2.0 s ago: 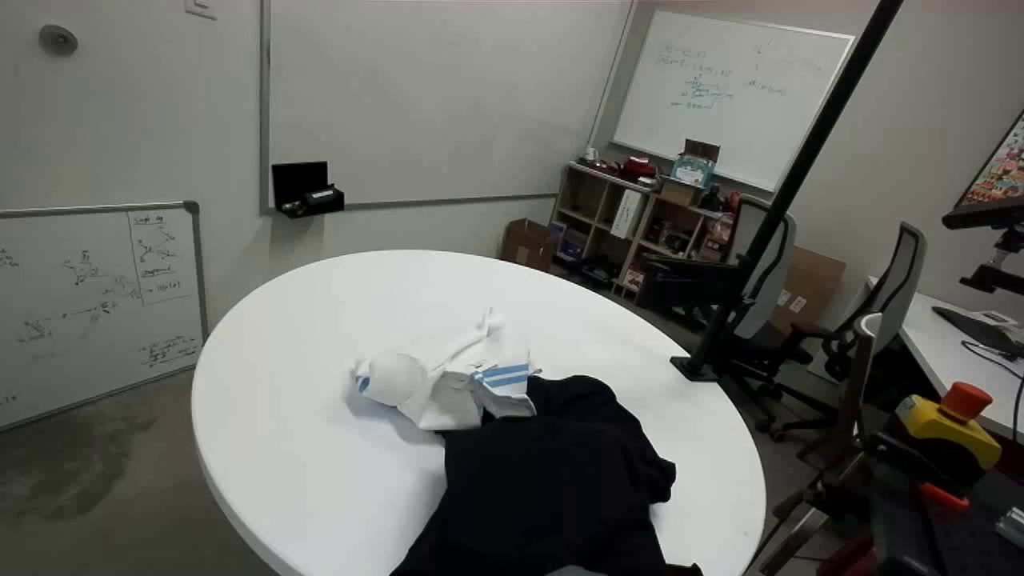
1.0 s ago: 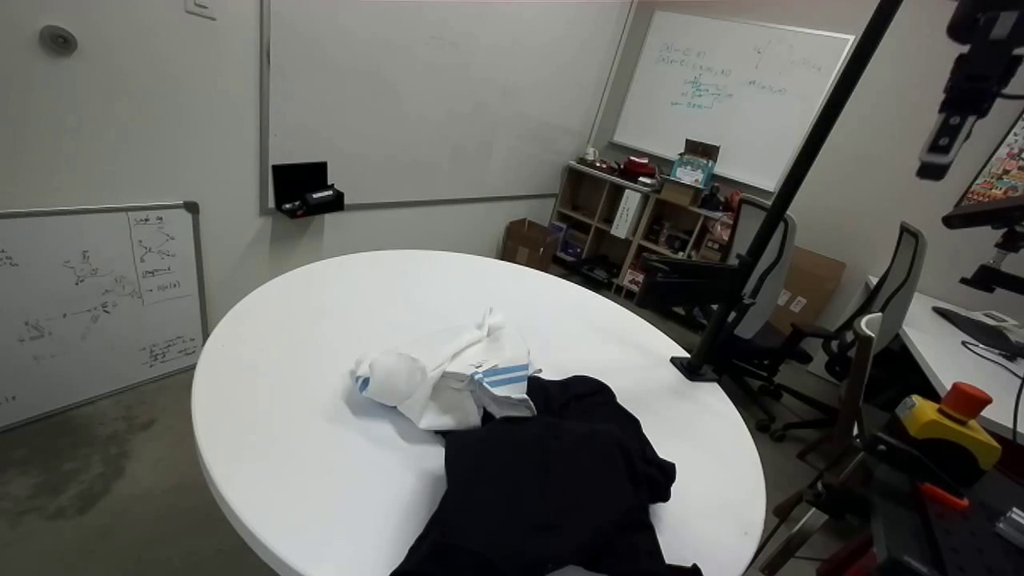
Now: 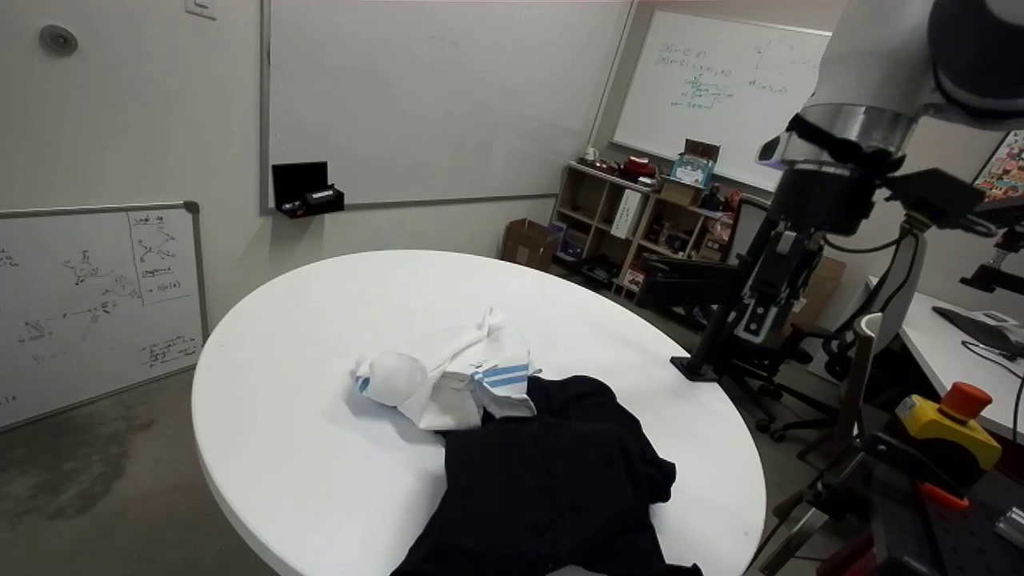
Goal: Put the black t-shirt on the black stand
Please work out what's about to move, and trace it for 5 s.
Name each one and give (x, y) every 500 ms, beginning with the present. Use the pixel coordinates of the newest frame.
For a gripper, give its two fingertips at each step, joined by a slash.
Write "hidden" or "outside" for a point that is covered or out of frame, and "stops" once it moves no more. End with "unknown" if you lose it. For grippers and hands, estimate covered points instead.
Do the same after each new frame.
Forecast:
black t-shirt: (547, 486) (547, 486) (547, 486) (547, 486) (547, 486) (548, 486) (550, 483) (593, 461) (680, 435) (772, 370) (850, 313)
white towel with blue stripes: (450, 376) (450, 376) (450, 376) (450, 376) (450, 376) (450, 376) (450, 376) (450, 376) (450, 376) (461, 379) (492, 394)
gripper: (770, 327)/(751, 337) (698, 370)/(670, 386) (635, 393)/(601, 410) (602, 416)/(565, 435) (585, 443)/(559, 458) (571, 455)/(567, 457) (595, 421)/(594, 422) (677, 379)/(676, 379) (772, 304)/(772, 304) (884, 169)/(884, 168) (946, 92)/(946, 90)

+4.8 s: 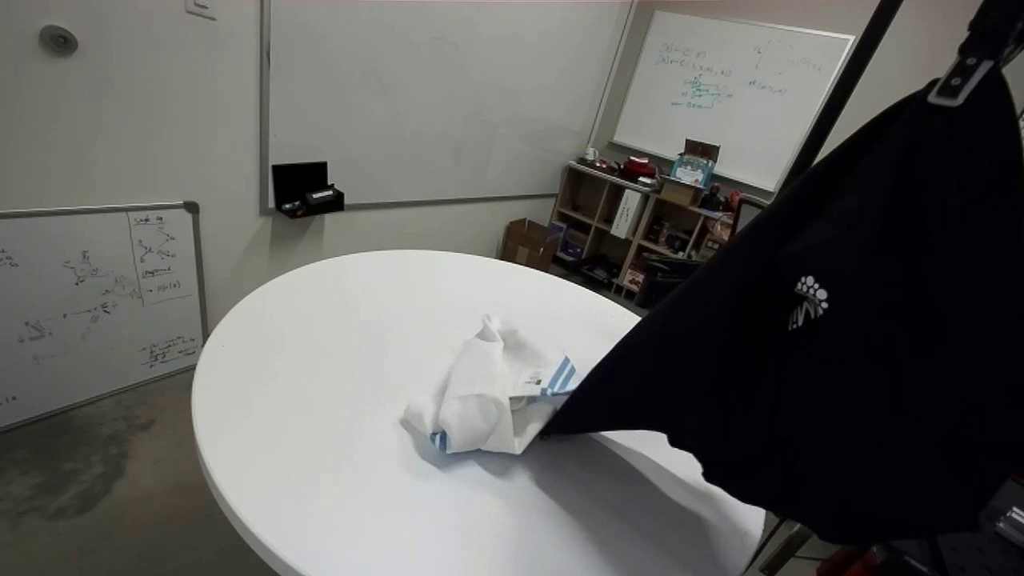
black t-shirt: (842, 336) (863, 279) (864, 258) (860, 241) (838, 230) (790, 224) (739, 230) (714, 242) (695, 252) (682, 277) (677, 291)
gripper: (937, 113)/(937, 111) (950, 71)/(950, 69) (957, 50)/(956, 48) (920, 67)/(919, 65) (893, 62)/(892, 61) (846, 68)/(844, 67) (786, 84)/(784, 83) (754, 103)/(752, 102) (737, 119)/(736, 118) (739, 119)/(718, 114) (750, 115)/(699, 102)

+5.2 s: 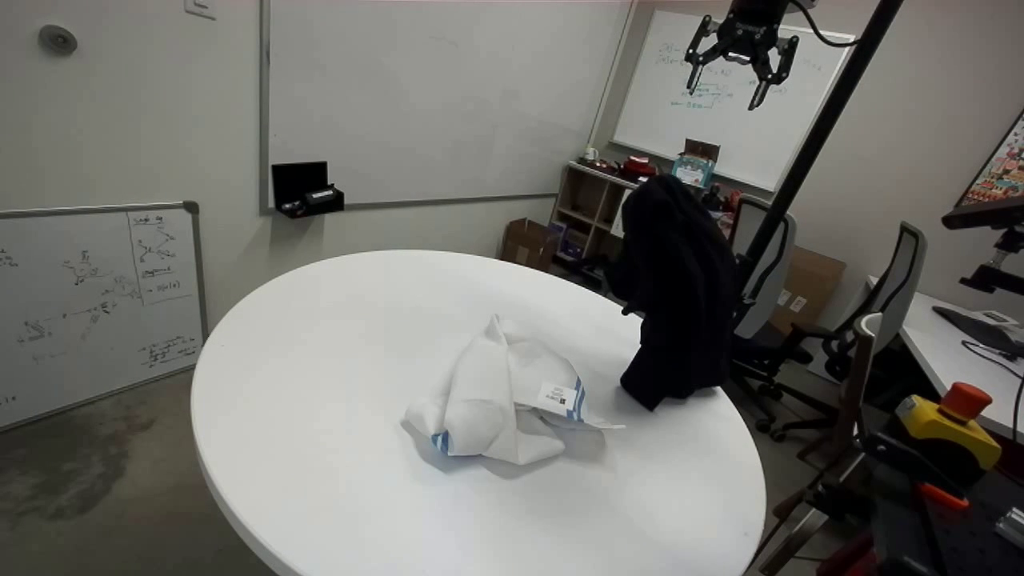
black t-shirt: (677, 291) (677, 291) (677, 291) (677, 291) (677, 291) (677, 289) (678, 281) (684, 266) (685, 286) (681, 314) (674, 320)
gripper: (751, 111)/(695, 97) (754, 107)/(696, 91) (716, 167)/(660, 154) (689, 208)/(642, 199) (674, 210)/(658, 207) (680, 195)/(678, 194) (706, 178)/(704, 177) (720, 149)/(718, 148) (720, 138)/(715, 136) (729, 149)/(696, 140) (743, 152)/(692, 138)

